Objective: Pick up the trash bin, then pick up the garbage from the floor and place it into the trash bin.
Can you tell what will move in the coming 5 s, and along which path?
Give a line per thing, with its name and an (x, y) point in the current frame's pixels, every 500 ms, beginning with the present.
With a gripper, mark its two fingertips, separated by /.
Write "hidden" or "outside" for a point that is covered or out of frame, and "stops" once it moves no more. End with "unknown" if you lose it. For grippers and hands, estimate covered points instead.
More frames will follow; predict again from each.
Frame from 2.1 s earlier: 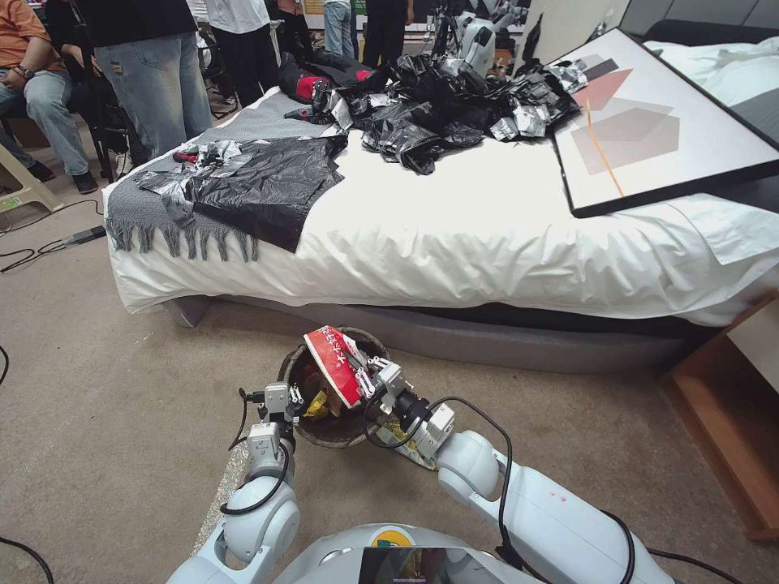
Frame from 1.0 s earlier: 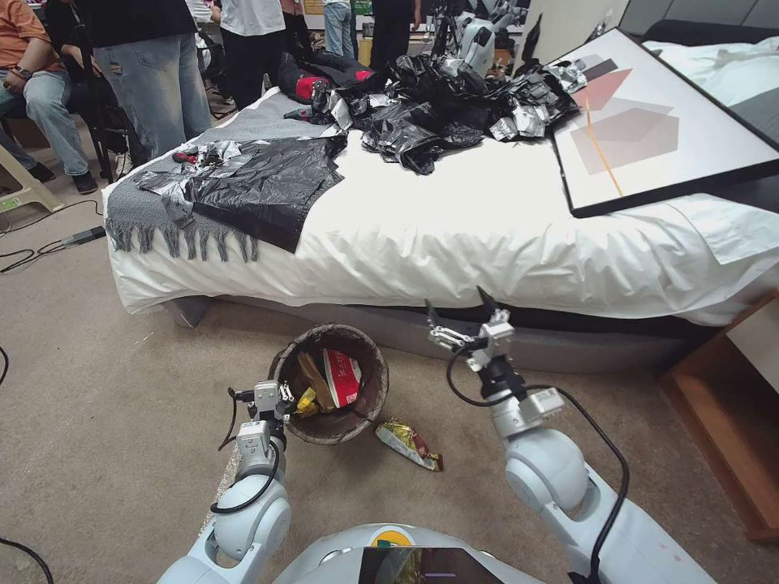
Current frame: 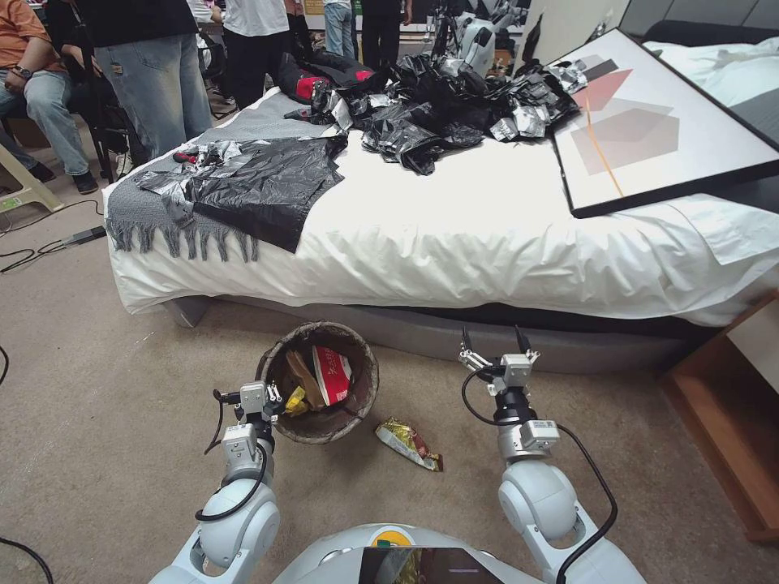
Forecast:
gold and silver snack wrapper: (408, 445) (408, 445) (408, 445) (408, 445) (408, 445) (408, 445) (405, 445) (408, 443) (407, 429) (413, 401) (439, 348)
robot's right gripper: (514, 326)/(465, 326) (479, 346)/(439, 358) (442, 362)/(410, 382) (419, 386)/(389, 410) (415, 408)/(387, 432) (409, 412)/(381, 435) (400, 423)/(373, 445) (405, 425)/(384, 441) (397, 424)/(391, 428) (394, 417)/(394, 417) (426, 369)/(426, 369)

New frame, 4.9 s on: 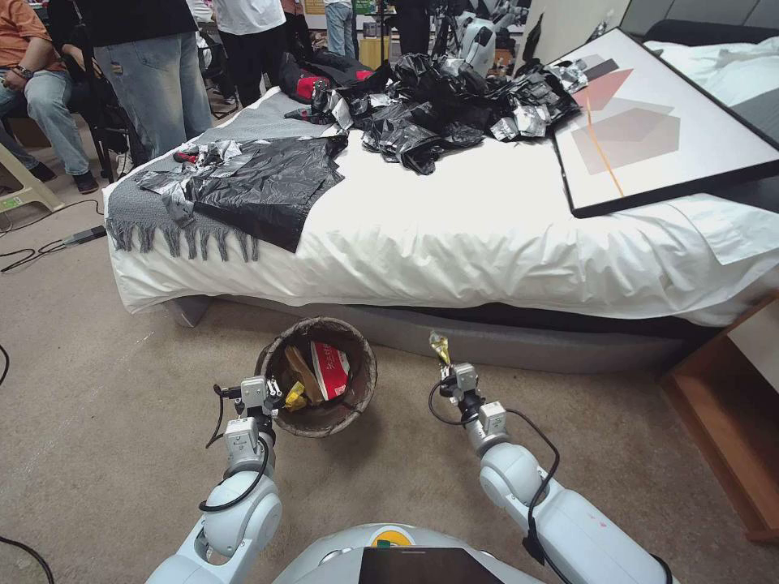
round trash bin with dark liner: (316, 377) (326, 388) (332, 395) (333, 396) (334, 393) (335, 391) (335, 389) stops
red and white package: (329, 370) (338, 381) (344, 388) (345, 389) (345, 387) (347, 382) (348, 378) stops
gold and silver snack wrapper: (443, 358) (423, 311) (385, 303) (346, 346) (343, 367) (336, 375) (325, 385) stops
robot's left gripper: (270, 360)/(270, 360) (275, 373)/(276, 373) (290, 379)/(290, 379) (288, 378)/(289, 378) (288, 376)/(288, 376) (290, 374)/(290, 374) (291, 373)/(291, 373) (289, 372)/(289, 372) (287, 371)/(287, 371) stops
robot's right gripper: (412, 388)/(412, 388) (443, 302)/(443, 302) (376, 297)/(375, 297) (335, 353)/(335, 354) (337, 372)/(337, 372) (340, 363)/(327, 375) (346, 351)/(311, 382) (393, 304)/(349, 329) (515, 292)/(462, 298) (533, 327)/(479, 324) (529, 330)/(476, 327)

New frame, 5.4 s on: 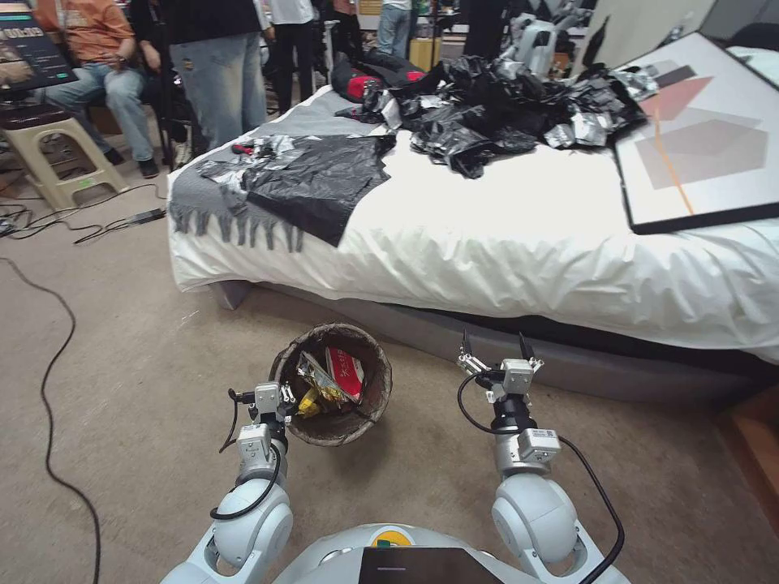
round trash bin with dark liner: (331, 384) (326, 383) (324, 382) (322, 380) (320, 379) (314, 374) (311, 371) (313, 372) (316, 373) (320, 375) (325, 378)
red and white package: (344, 374) (339, 372) (337, 371) (336, 368) (335, 367) (328, 362) (325, 359) (328, 361) (331, 364) (338, 370) (345, 376)
gold and silver snack wrapper: (323, 381) (317, 378) (315, 377) (314, 375) (312, 374) (305, 370) (302, 367) (305, 368) (308, 370) (313, 375) (318, 379)
robot's left gripper: (285, 369)/(285, 369) (281, 368)/(281, 368) (278, 368)/(278, 368) (274, 365)/(274, 365) (275, 365)/(275, 365) (272, 363)/(272, 363) (262, 360)/(262, 360) (265, 360)/(265, 360) (266, 360)/(266, 359) (263, 353)/(263, 353) (272, 359)/(272, 359)
robot's right gripper: (524, 332)/(472, 329) (510, 334)/(459, 331) (503, 334)/(453, 332) (499, 335)/(448, 333) (498, 336)/(448, 334) (496, 336)/(446, 334) (496, 337)/(446, 335) (498, 335)/(448, 333) (498, 335)/(447, 332) (496, 336)/(446, 333) (489, 334)/(439, 332)

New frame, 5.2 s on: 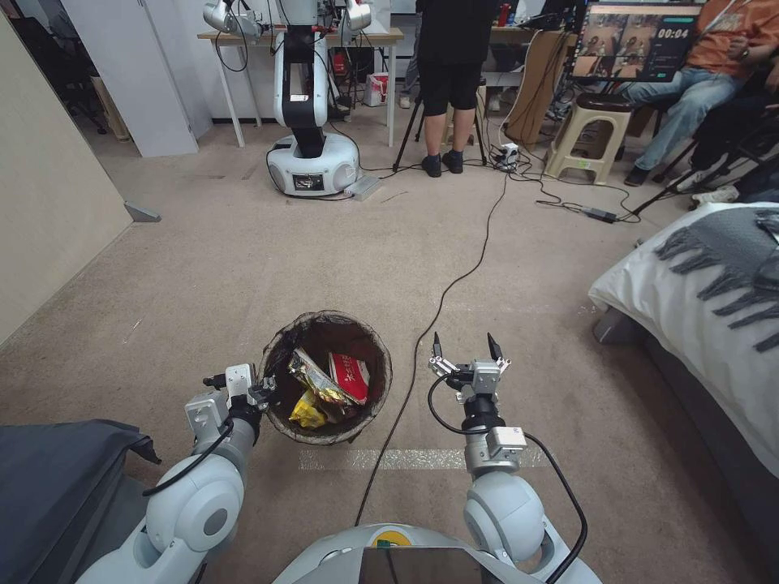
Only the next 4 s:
round trash bin with dark liner: (326, 378) (327, 391) (326, 399) (324, 403) stops
red and white package: (348, 378) (351, 394) (350, 403) (348, 406) stops
gold and silver snack wrapper: (320, 381) (324, 395) (324, 403) (323, 406) stops
robot's left gripper: (276, 365)/(276, 365) (281, 376)/(281, 376) (282, 386)/(282, 386) (281, 393)/(281, 393) (277, 386)/(295, 380) (261, 367)/(302, 355) (231, 337)/(284, 334) (238, 351)/(291, 348) (237, 352)/(290, 348)
robot's right gripper: (486, 335)/(436, 333) (485, 336)/(435, 334) (479, 336)/(430, 335) (474, 336)/(425, 335) (473, 339)/(424, 339) (470, 343)/(422, 342) (485, 339)/(435, 337) (526, 338)/(473, 333) (526, 338)/(473, 333)

